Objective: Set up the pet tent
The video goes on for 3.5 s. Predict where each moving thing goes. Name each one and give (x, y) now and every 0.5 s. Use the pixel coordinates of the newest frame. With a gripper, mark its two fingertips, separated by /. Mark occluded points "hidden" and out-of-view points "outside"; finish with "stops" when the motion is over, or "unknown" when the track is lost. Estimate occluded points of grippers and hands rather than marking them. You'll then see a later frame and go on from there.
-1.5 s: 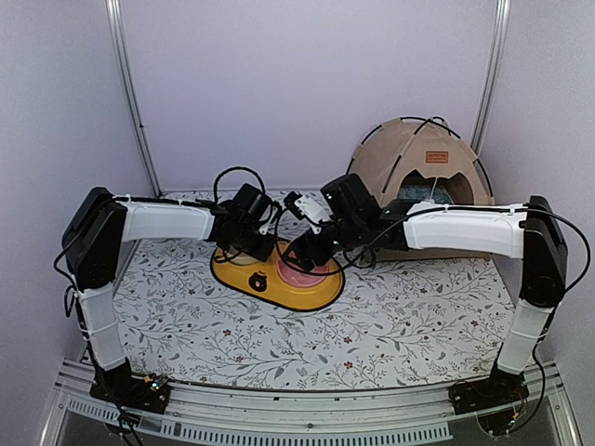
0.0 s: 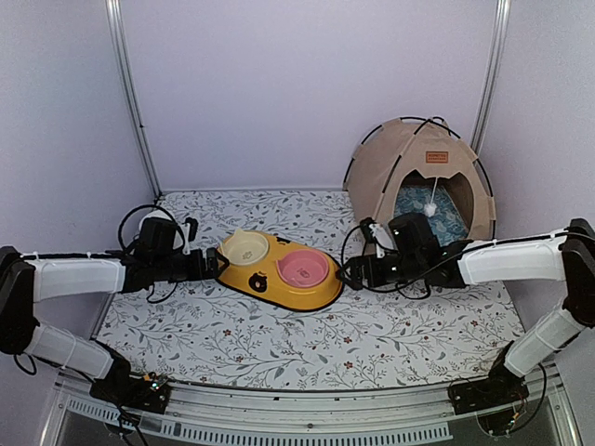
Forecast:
yellow double-bowl pet feeder: (278, 270) (276, 267) (279, 260) (280, 253) stops
robot's left gripper: (202, 268)/(229, 263) (228, 297)/(253, 294) (247, 286)/(271, 282) (252, 279)/(276, 276) (208, 236)/(234, 230) (157, 231)/(188, 226) (124, 238)/(158, 233) (127, 229)/(160, 226)
robot's right gripper: (336, 276)/(363, 271) (294, 306)/(299, 305) (308, 271)/(311, 271) (319, 262)/(328, 263) (389, 227)/(417, 233) (458, 248)/(489, 252) (452, 231)/(483, 232) (453, 229)/(484, 230)

